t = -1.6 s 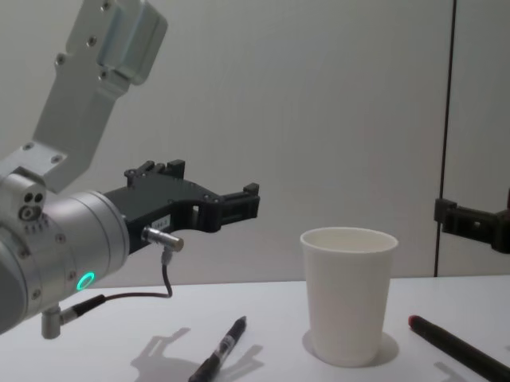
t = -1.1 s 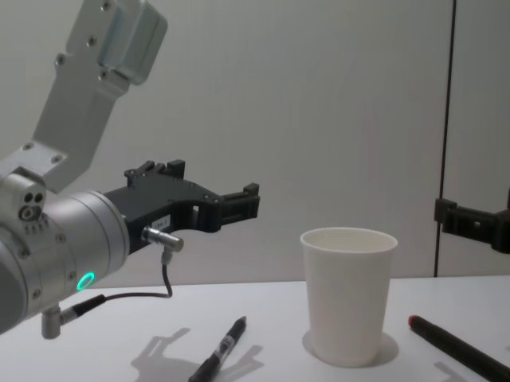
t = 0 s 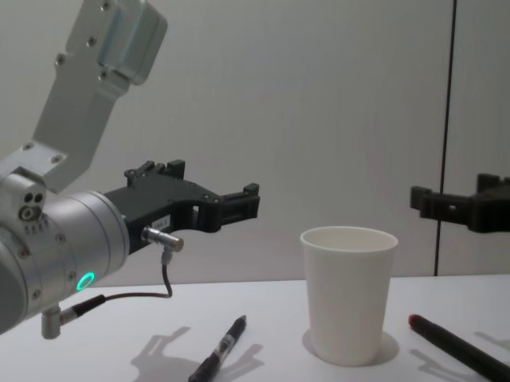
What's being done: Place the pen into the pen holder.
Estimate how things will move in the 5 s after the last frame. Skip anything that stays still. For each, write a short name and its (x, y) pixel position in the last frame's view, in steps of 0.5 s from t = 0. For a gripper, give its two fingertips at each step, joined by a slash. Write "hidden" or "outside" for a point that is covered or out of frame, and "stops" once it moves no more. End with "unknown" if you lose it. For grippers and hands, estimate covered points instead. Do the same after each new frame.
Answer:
right gripper: (414, 197)/(481, 183) (393, 197)/(452, 184) (372, 198)/(423, 184) (403, 198)/(451, 186) (462, 205)/(500, 195) (469, 239)/(507, 227) (465, 281)/(504, 264) (460, 322)/(500, 302) (447, 295)/(488, 276) (424, 306)/(464, 288) (394, 309)/(431, 291)

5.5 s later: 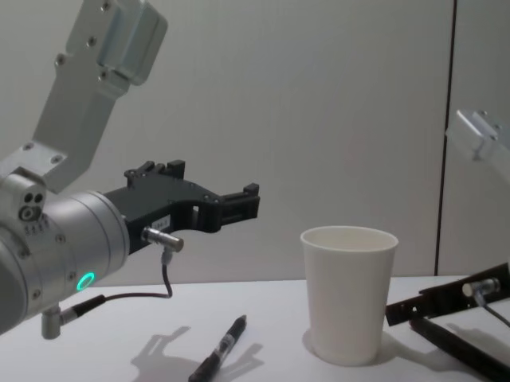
right gripper: (386, 316)/(422, 298) (387, 337)/(423, 318) (391, 338)/(424, 320) (393, 339)/(425, 321) (395, 340)/(425, 322) (398, 340)/(425, 322) (401, 339)/(425, 323) (404, 339)/(424, 324) (407, 338)/(423, 325) (410, 337)/(422, 326) (412, 337)/(422, 326)

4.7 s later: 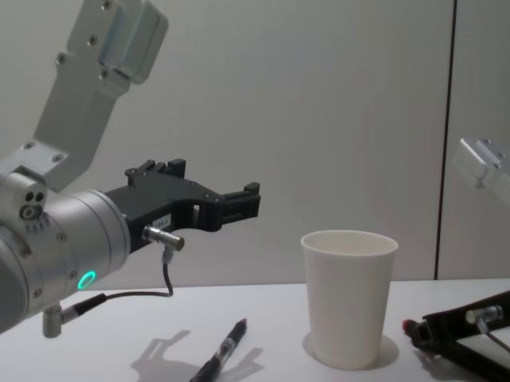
black marker with red ends: (463, 357) (463, 357) (463, 357) (452, 338) (443, 251) (453, 147) (432, 90) (408, 92) (380, 121) (356, 149) (339, 178)
right gripper: (411, 337)/(422, 326) (412, 337)/(422, 326) (412, 337)/(422, 326) (397, 310)/(408, 300) (394, 220)/(406, 212) (410, 113)/(422, 105) (395, 51)/(408, 44) (374, 49)/(392, 43) (346, 77)/(368, 71) (323, 106)/(345, 99) (306, 137)/(327, 130)

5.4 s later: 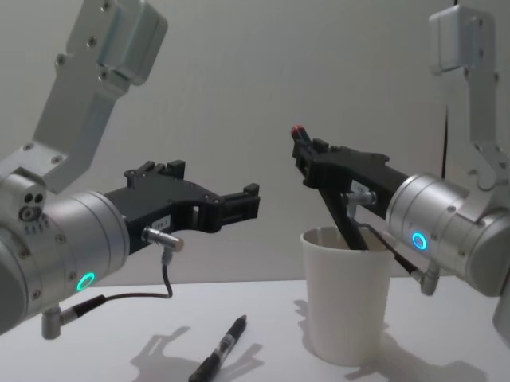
black marker with red ends: (331, 195) (324, 224) (321, 252) (325, 258) stops
white paper cup: (347, 295) (341, 293) (336, 290) stops
left gripper: (178, 166)/(253, 189) (178, 166)/(253, 189) (178, 166)/(253, 189) (178, 166)/(253, 189) (182, 172)/(256, 196) (197, 209)/(271, 238) (211, 267)/(287, 301) (206, 302)/(285, 336) (190, 329)/(271, 360) (174, 345)/(257, 372) (170, 348)/(252, 371)
right gripper: (296, 152)/(316, 145) (283, 155)/(323, 149) (273, 154)/(332, 150) (333, 155)/(389, 156) (398, 168)/(453, 170) (436, 186)/(497, 184) (447, 190)/(508, 188) (450, 191)/(508, 189) stops

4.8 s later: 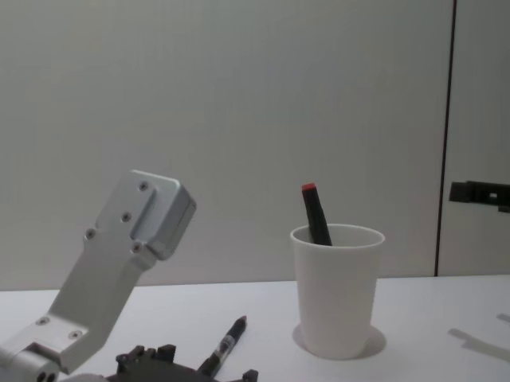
black ballpoint pen: (219, 353) (219, 353) (219, 353) (219, 353) (219, 353) (222, 353) (237, 353) (237, 353) (230, 346) (213, 329) (178, 273)
left gripper: (169, 350)/(252, 376) (171, 344)/(253, 363) (172, 347)/(255, 365) (173, 350)/(256, 367) (179, 353)/(257, 369) (193, 357)/(244, 367) (206, 360)/(226, 365) (206, 360)/(226, 365) (200, 353)/(220, 359) (184, 337)/(203, 344) (150, 281)/(169, 286)

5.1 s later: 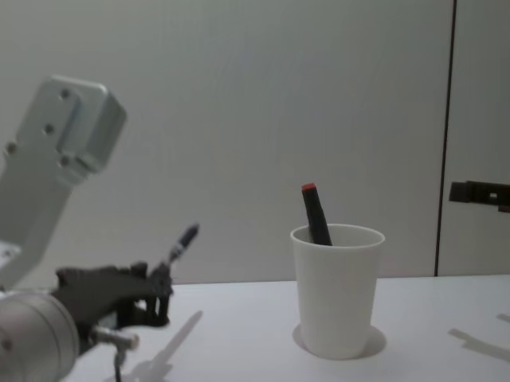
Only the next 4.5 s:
black ballpoint pen: (171, 259) (143, 205) (133, 184) (131, 176) (133, 168) (137, 160) (148, 152) (158, 148) stops
left gripper: (142, 267)/(162, 272) (113, 214)/(135, 219) (102, 193)/(124, 198) (100, 185)/(121, 189) (101, 178)/(123, 182) (105, 170)/(127, 174) (115, 163)/(137, 168) (125, 159)/(147, 164) stops
right gripper: (452, 192)/(508, 190) (441, 183)/(494, 187) (397, 144)/(440, 161) (329, 78)/(365, 105) (281, 62)/(316, 95) (260, 127)/(299, 159) (231, 149)/(270, 189) (203, 125)/(237, 180) (192, 99)/(221, 162) (188, 101)/(212, 166)

